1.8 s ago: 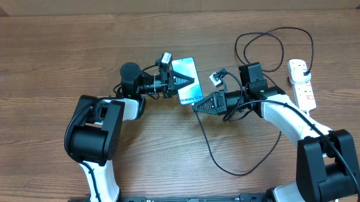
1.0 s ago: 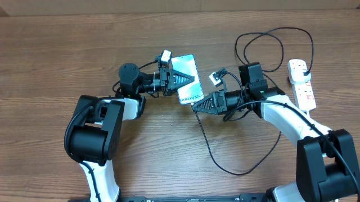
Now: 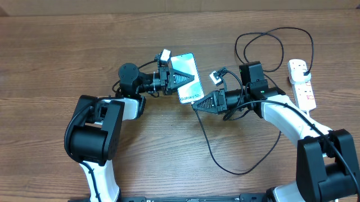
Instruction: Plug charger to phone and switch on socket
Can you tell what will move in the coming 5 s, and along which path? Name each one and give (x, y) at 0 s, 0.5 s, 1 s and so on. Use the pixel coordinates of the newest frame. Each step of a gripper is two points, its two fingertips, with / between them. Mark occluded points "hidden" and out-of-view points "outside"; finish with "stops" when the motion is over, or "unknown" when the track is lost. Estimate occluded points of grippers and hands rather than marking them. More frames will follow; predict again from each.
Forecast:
Galaxy S24+ phone: (187, 78) (188, 74) (185, 75) (186, 74) (188, 74) (187, 73) (178, 70) (174, 72) (168, 72) stops
black charger cable plug: (194, 106) (195, 103) (196, 102) (197, 102) (197, 102) (198, 104) (202, 111) (197, 119) (193, 122) stops
robot's left gripper: (194, 80)/(194, 80) (195, 75)/(195, 75) (192, 76)/(192, 76) (193, 76)/(193, 75) (195, 74)/(195, 74) (195, 74)/(195, 74) (179, 69)/(179, 69) (181, 73)/(181, 72) (177, 74)/(177, 74) (171, 72)/(171, 72) (171, 72)/(171, 72)
robot's right gripper: (195, 106)/(195, 106) (195, 102)/(195, 102) (197, 101)/(197, 101) (199, 100)/(199, 100) (198, 101)/(198, 101) (198, 101)/(198, 101) (207, 109)/(207, 109) (198, 118)/(210, 117) (196, 117)/(211, 113) (193, 118)/(207, 109) (192, 120)/(202, 114)

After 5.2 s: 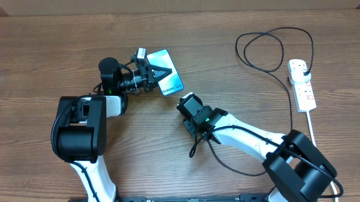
Galaxy S24+ phone: (165, 72) (165, 72) (165, 72) (167, 73) (171, 76) (179, 75) stops
black charger cable plug: (191, 124) (191, 124) (192, 125) (191, 126) (188, 109) (187, 108) (187, 104) stops
robot's left gripper: (171, 72)/(171, 72) (171, 72)/(171, 72) (171, 72)/(171, 72) (171, 73)/(171, 73) (178, 76)/(178, 76) (184, 76)/(184, 75) stops
robot's right gripper: (192, 123)/(203, 117) (194, 123)/(203, 117) (200, 121)/(201, 121) (189, 124)/(189, 124) (190, 113)/(190, 113) (189, 111)/(189, 111) (188, 107)/(188, 107) (188, 105)/(188, 105) stops

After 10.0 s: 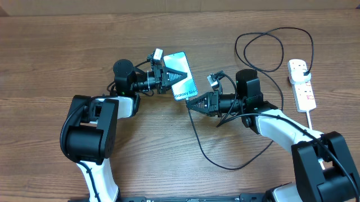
Galaxy S24+ phone: (181, 76) (181, 78) (182, 80) (183, 80) (188, 88) (181, 87) (170, 81) (158, 77) (155, 76) stops
black charger cable plug: (188, 103) (187, 105) (188, 106) (188, 107) (190, 116) (185, 121) (178, 124) (175, 132) stops
robot's left gripper: (187, 77)/(187, 77) (187, 80)/(187, 79) (189, 82)/(189, 81) (190, 82)/(190, 82) (196, 93)/(196, 93) (190, 89)/(190, 88) (180, 82)/(180, 82) (160, 76)/(160, 75) stops
robot's right gripper: (189, 105)/(189, 105) (188, 105)/(188, 105) (188, 106)/(188, 106) (193, 104)/(193, 104) (194, 100)/(197, 101) (195, 105)/(197, 106) (183, 122)/(190, 121) (168, 132)/(186, 121) (171, 132)/(190, 118) (171, 134)/(185, 122) (170, 134)/(177, 126)

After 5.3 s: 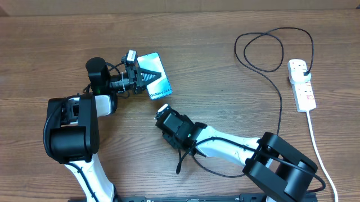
black charger cable plug: (175, 135) (175, 135) (173, 123) (172, 113) (172, 106) (172, 99) stops
robot's right gripper: (171, 131)/(179, 124) (176, 127)/(178, 125) (168, 130)/(168, 130) (177, 115)/(177, 115) (173, 108)/(173, 108) (176, 102)/(176, 102) stops

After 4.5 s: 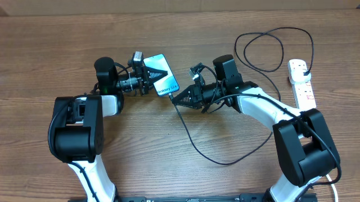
Galaxy S24+ phone: (161, 75) (161, 74) (161, 74) (161, 74) (162, 74) (164, 74) (164, 77) (165, 79) (165, 79) (168, 83) (178, 89)
black charger cable plug: (172, 97) (172, 96) (172, 96) (172, 96) (172, 96) (173, 98) (172, 100) (172, 104) (172, 104) (172, 109) (181, 115)
robot's left gripper: (166, 74)/(166, 74) (166, 73)/(166, 73) (166, 73)/(166, 73) (166, 73)/(166, 73) (168, 73)/(168, 73) (169, 74)/(169, 73) (170, 77)/(170, 76) (171, 80)/(171, 79) (171, 80)/(171, 80) (173, 83)/(173, 83) (179, 87)/(179, 87)
robot's right gripper: (175, 102)/(175, 102) (175, 102)/(175, 102) (175, 101)/(175, 101) (175, 101)/(175, 101) (175, 101)/(175, 101) (175, 102)/(175, 102) (174, 103)/(174, 103) (174, 105)/(174, 105) (174, 104)/(174, 104) (173, 98)/(178, 101) (199, 100)/(213, 100)

